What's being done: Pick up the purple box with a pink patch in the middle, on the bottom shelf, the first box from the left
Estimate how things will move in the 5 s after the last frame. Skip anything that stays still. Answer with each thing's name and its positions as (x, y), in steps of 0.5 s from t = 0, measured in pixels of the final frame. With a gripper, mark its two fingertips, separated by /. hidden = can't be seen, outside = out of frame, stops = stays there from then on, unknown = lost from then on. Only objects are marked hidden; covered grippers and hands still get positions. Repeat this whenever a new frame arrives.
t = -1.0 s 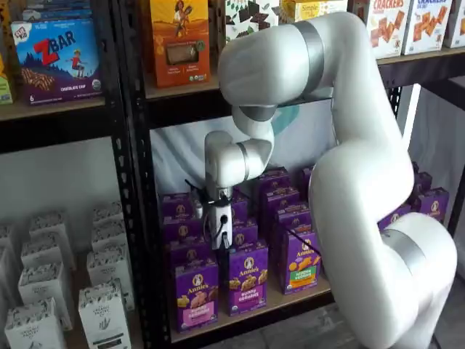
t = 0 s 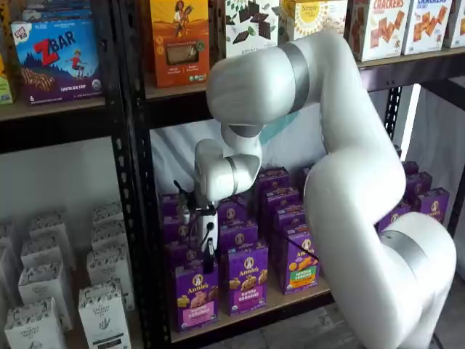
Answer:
robot gripper: (209, 273)/(203, 261) (207, 280)/(202, 267) (206, 286)/(201, 273) (206, 290)/(201, 277) (206, 292)/(201, 278) (206, 292)/(201, 279) (205, 292)/(202, 281) (205, 291)/(202, 283) (206, 291)/(203, 283) (207, 291)/(204, 283) (212, 291)/(209, 283)

